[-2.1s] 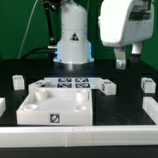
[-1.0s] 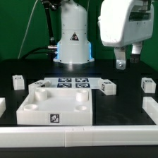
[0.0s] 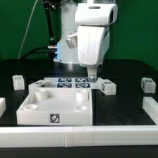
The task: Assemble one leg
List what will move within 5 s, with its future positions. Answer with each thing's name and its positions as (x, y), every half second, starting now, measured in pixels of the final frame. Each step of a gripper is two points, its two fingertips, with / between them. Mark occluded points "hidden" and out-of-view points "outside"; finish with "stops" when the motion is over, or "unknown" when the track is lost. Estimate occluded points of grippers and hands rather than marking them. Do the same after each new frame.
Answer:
white square tabletop: (56, 106) (56, 106) (56, 106) (56, 106) (52, 109) (51, 110) (60, 110) (73, 111) (93, 112) (115, 113) (119, 113)
gripper: (93, 81)/(97, 72) (82, 85)/(85, 77) (63, 98)/(67, 87) (61, 101)/(64, 92) (62, 97)/(63, 96) (62, 97)/(63, 96) (72, 98)/(72, 97) (73, 98)/(73, 97) (93, 100)/(93, 99) (110, 101)/(110, 100) (114, 101)/(113, 100)

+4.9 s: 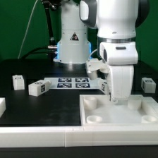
gripper: (114, 101)/(113, 100) (115, 105)/(112, 97) (115, 107)/(111, 96) (121, 88)/(118, 79) (125, 81)/(125, 73) (126, 82)/(139, 77) (134, 80)/(155, 77) (139, 79)/outside (139, 76)/outside (137, 77)/outside (136, 80)/(156, 79)

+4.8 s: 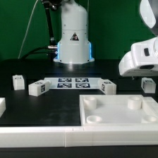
white table leg with markers: (149, 85) (149, 85) (149, 85) (148, 85) (148, 81) (149, 73) (150, 66) (144, 64) (138, 62) (138, 66) (140, 72)
gripper: (137, 79)/(157, 78) (136, 85)/(156, 84) (136, 86)/(156, 85) (142, 85)/(150, 85) (141, 84)/(150, 84) (143, 63)/(152, 62) (146, 67)/(156, 67) (136, 61)/(147, 59) (134, 62)/(144, 61) (132, 64)/(143, 62) (132, 68)/(144, 66)

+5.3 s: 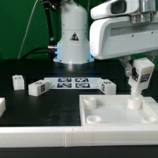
white table leg with markers: (141, 76) (139, 82) (144, 89) (150, 95) (152, 98) (151, 101) (152, 102) stops
gripper: (134, 75)/(145, 73) (130, 80)/(143, 79) (137, 86)/(149, 84) (144, 92)/(155, 90) (145, 97)/(157, 95) (146, 99)/(157, 97) (142, 100)/outside (139, 100)/outside (141, 91)/outside (141, 92)/outside (139, 94)/outside

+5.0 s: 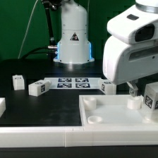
white table leg with markers: (153, 102) (154, 102) (153, 102) (153, 101) (152, 101) (151, 101) (149, 101) (150, 101) (150, 101) (151, 101) (151, 101)
gripper: (139, 94)/outside (146, 92)/outside (146, 91)/outside (146, 89)/outside (152, 88)/outside (152, 87)/outside (141, 88)/outside (138, 92)/outside (140, 96)/outside (145, 95)/outside (146, 94)/outside

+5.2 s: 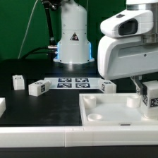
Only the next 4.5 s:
gripper: (145, 94)/outside (142, 93)/outside (144, 92)/(157, 95) (152, 91)/outside (151, 89)/outside (141, 91)/outside (138, 96)/outside (139, 98)/outside (147, 97)/outside (146, 96)/outside

